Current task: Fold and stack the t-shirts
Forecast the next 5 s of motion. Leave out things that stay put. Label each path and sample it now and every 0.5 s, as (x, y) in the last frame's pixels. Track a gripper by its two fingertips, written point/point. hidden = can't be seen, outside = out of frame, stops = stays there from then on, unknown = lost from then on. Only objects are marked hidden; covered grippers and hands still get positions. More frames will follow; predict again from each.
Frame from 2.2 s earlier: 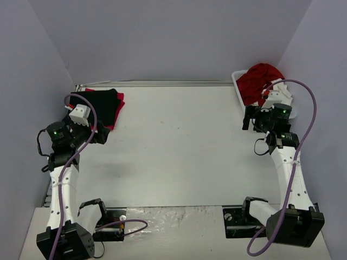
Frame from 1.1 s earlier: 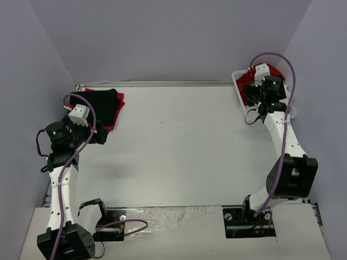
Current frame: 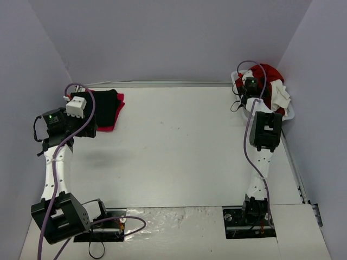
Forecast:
dark red t-shirt: (261, 87) (260, 85) (260, 88) (260, 91) (249, 83) (213, 102) (186, 126) (184, 126) (184, 126) (185, 126) (187, 125)
left gripper: (95, 136)/(97, 124) (83, 133)/(82, 120) (81, 133)/(81, 120) (84, 133)/(85, 121) (86, 135)/(88, 123) (87, 135)/(90, 123) (91, 135)/(96, 123) (107, 132)/(110, 117) (129, 128)/(126, 108) (127, 132)/(126, 113) (128, 135)/(127, 116)
right gripper: (240, 92)/(248, 94) (244, 88)/(248, 89) (250, 86)/(252, 87) (255, 81)/(257, 81) (245, 69)/(247, 69) (219, 85)/(227, 81) (209, 116)/(220, 109) (205, 124)/(217, 118) (195, 119)/(206, 113) (191, 118)/(198, 112) (194, 117)/(198, 115)

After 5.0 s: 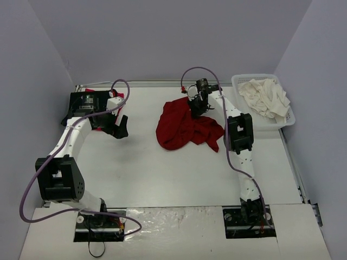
dark red t-shirt: (187, 125) (189, 125) (190, 126) (191, 126) (191, 126) (191, 126) (191, 126) (191, 126) (191, 124) (193, 120) (195, 119)
left gripper: (127, 135)/(127, 116) (133, 137)/(132, 117) (139, 138)/(138, 118) (137, 137)/(134, 117) (128, 135)/(123, 115) (126, 135)/(121, 115) (126, 135)/(120, 115) (126, 136)/(120, 115) (131, 135)/(124, 114) (153, 138)/(153, 119) (186, 152)/(202, 142)
right gripper: (194, 117)/(197, 115) (195, 116)/(200, 112) (195, 115)/(204, 108) (194, 117)/(203, 109) (188, 129)/(197, 121) (187, 131)/(195, 124) (187, 127)/(194, 122) (188, 124)/(192, 121) (193, 114)/(195, 113) (204, 94)/(206, 94) (210, 93)/(212, 93)

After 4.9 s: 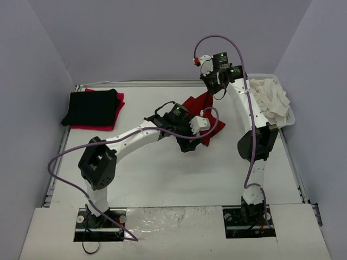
dark red t-shirt: (195, 119) (195, 119) (195, 119) (192, 118) (171, 110) (123, 117) (128, 124) (136, 139) (135, 144) stops
left gripper: (184, 152)/(201, 142) (193, 151)/(207, 140) (204, 145)/(212, 137) (196, 137)/(198, 135) (132, 100)/(134, 98) (110, 107)/(112, 105) (115, 116)/(116, 114) (124, 140)/(125, 137) (121, 158)/(121, 156) stops
right gripper: (209, 93)/(211, 93) (210, 94)/(212, 93) (209, 94)/(211, 94) (212, 94)/(214, 93) (227, 92)/(229, 92) (234, 94)/(238, 93) (215, 110)/(226, 106) (185, 124)/(196, 117) (162, 134)/(174, 126) (150, 142)/(161, 134) (139, 145)/(151, 139)

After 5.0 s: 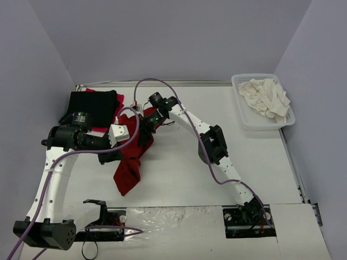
dark red t-shirt: (134, 145) (134, 145) (134, 145) (140, 146) (156, 145) (166, 151) stops
left gripper: (124, 159)/(124, 156) (123, 159)/(123, 157) (124, 159)/(124, 156) (124, 159)/(124, 157) (126, 158)/(126, 155) (129, 158)/(129, 156) (130, 162)/(130, 159) (129, 163)/(129, 160) (129, 164)/(129, 161) (129, 164)/(129, 161) (127, 157)/(127, 154)
right gripper: (139, 145)/(151, 139) (139, 145)/(150, 139) (141, 144)/(148, 140) (151, 136)/(155, 134) (170, 128)/(173, 126) (179, 129)/(188, 124) (171, 143)/(181, 135) (172, 150)/(181, 141) (174, 152)/(182, 144) (175, 151)/(180, 147) (181, 131)/(183, 129)

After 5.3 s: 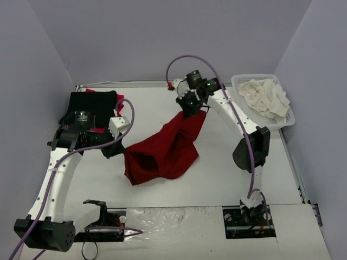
dark red t-shirt: (166, 149) (174, 118) (184, 123) (184, 162) stops
left gripper: (125, 152)/(125, 149) (121, 117)/(121, 115) (124, 131)/(124, 120) (128, 160)/(133, 144) (125, 133)/(141, 130) (120, 126)/(130, 126) (117, 122)/(125, 123) (117, 121)/(125, 123) (121, 123)/(128, 124) (128, 127)/(131, 126) (129, 128)/(132, 127)
right gripper: (185, 115)/(188, 114) (218, 81)/(220, 79) (237, 92)/(242, 89) (233, 122)/(245, 118) (219, 115)/(231, 110) (220, 113)/(231, 109) (220, 114)/(231, 109) (221, 115)/(232, 111) (220, 117)/(230, 112) (218, 119)/(228, 115) (217, 118)/(224, 115)

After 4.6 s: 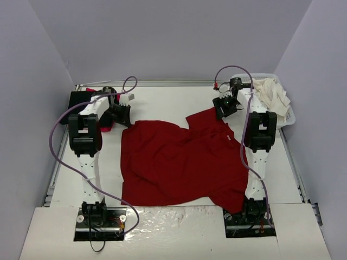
dark red t-shirt: (183, 162) (183, 162) (183, 162) (183, 161) (176, 122) (185, 107) (185, 129) (179, 132) (178, 133) (179, 138) (179, 140)
left gripper: (128, 127)/(131, 126) (129, 128)/(132, 127) (129, 129)/(132, 127) (129, 129)/(131, 128) (107, 84)/(109, 82) (91, 99)/(93, 96) (75, 103)/(75, 100) (97, 85)/(98, 82) (113, 92)/(117, 84) (121, 112)/(128, 96) (125, 137)/(135, 119)
right gripper: (218, 119)/(228, 115) (216, 118)/(223, 115) (215, 117)/(219, 115) (216, 112)/(218, 111) (236, 67)/(238, 66) (262, 75)/(263, 72) (295, 69)/(297, 66) (266, 64)/(267, 61) (243, 79)/(247, 76) (234, 101)/(242, 97) (230, 131)/(239, 125)

